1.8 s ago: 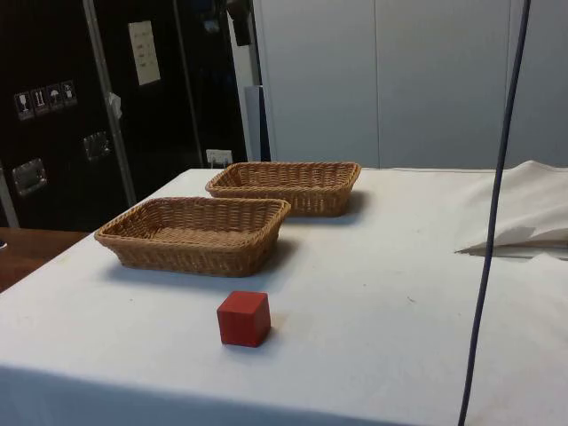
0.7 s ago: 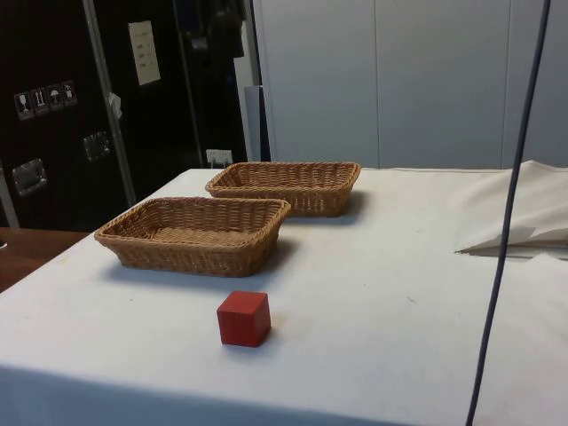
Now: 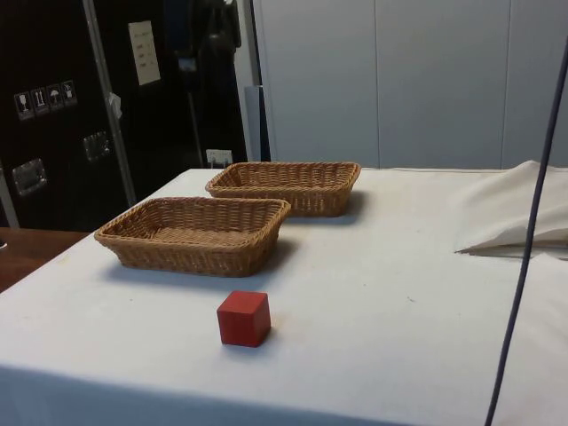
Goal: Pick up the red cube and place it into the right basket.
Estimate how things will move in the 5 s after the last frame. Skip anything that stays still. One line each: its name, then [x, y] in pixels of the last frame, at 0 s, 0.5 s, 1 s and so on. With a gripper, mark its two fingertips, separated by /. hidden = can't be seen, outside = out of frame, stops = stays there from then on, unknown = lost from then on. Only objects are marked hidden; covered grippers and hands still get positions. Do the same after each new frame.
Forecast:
red cube: [244, 319] [244, 319] [244, 319] [244, 319] [244, 319] [244, 319] [244, 318] [245, 318] [245, 318] [238, 280] [239, 246]
black robot gripper: [190, 86]/[225, 73] [190, 139]/[224, 121] [191, 192]/[224, 168] [194, 244]/[229, 211] [212, 281]/[246, 246] [221, 303]/[251, 268] [224, 312]/[250, 281] [228, 319]/[249, 291] [231, 326]/[248, 302] [224, 288]/[241, 264] [226, 253]/[242, 232]

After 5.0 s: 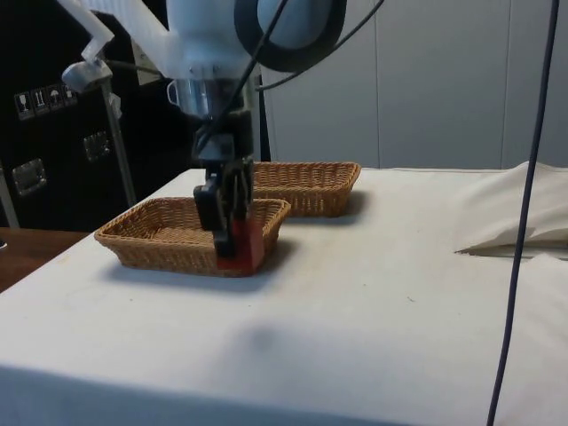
red cube: [239, 246] [243, 218] [250, 204] [256, 188] [262, 175] [269, 168] [274, 164] [278, 160] [277, 170] [277, 179] [277, 181]
black robot gripper: [226, 253]/[242, 232] [232, 225]/[246, 207] [239, 210]/[252, 194] [247, 194]/[258, 179] [253, 180]/[264, 167] [260, 174]/[270, 161] [266, 169]/[275, 157] [271, 165]/[279, 153] [269, 174]/[277, 163] [267, 180]/[278, 162] [266, 168]/[277, 151]

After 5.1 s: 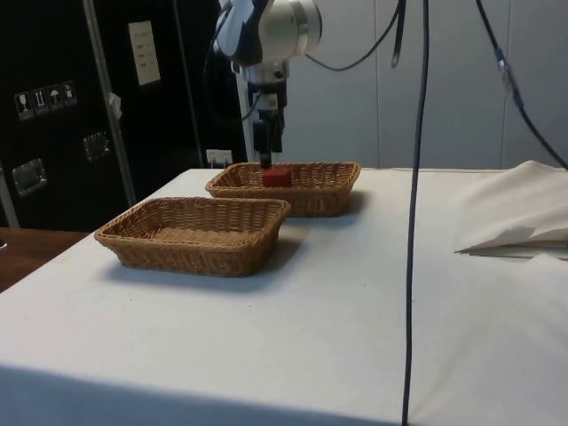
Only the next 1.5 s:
black robot gripper: [266, 165]/[277, 148] [255, 145]/[266, 130] [240, 130]/[251, 116] [224, 124]/[236, 110]

